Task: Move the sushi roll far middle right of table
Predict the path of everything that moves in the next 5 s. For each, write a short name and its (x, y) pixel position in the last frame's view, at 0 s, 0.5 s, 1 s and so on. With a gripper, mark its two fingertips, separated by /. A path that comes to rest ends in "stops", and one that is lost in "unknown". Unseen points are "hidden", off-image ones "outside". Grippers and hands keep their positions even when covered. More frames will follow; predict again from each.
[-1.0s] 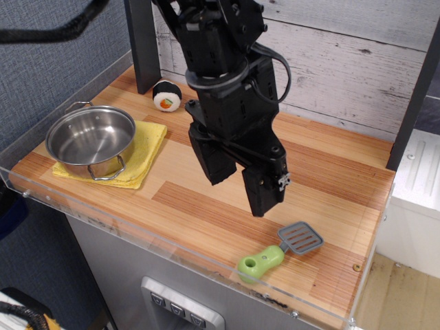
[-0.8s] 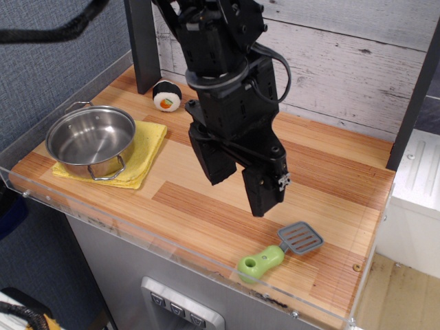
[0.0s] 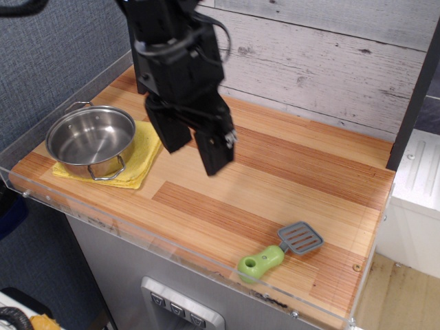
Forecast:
sushi roll: hidden hidden (167, 96) (166, 96) (162, 95) (163, 91) (168, 80) (210, 62) (290, 80) (346, 130) (350, 172)
black robot gripper: (179, 146)/(219, 169) (179, 120)/(216, 137) (179, 96)/(214, 108) (154, 95)/(188, 103) (145, 100)/(174, 109) (150, 101)/(173, 107) (155, 91)/(180, 96) (197, 72)/(224, 78) (272, 91)/(302, 102) (324, 139)/(356, 155) (329, 179)/(359, 197)

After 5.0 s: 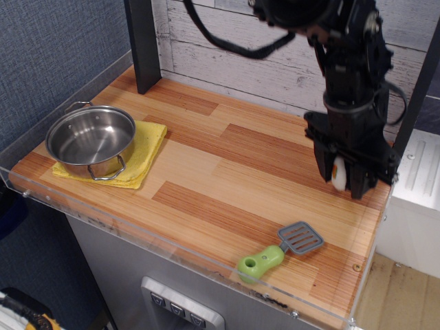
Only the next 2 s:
sushi roll: (350, 172) (352, 188) stops
black robot gripper: (329, 179)/(359, 197) (329, 195)/(363, 215) (327, 194)/(368, 219) (322, 180)/(366, 205) (322, 143)/(370, 168)

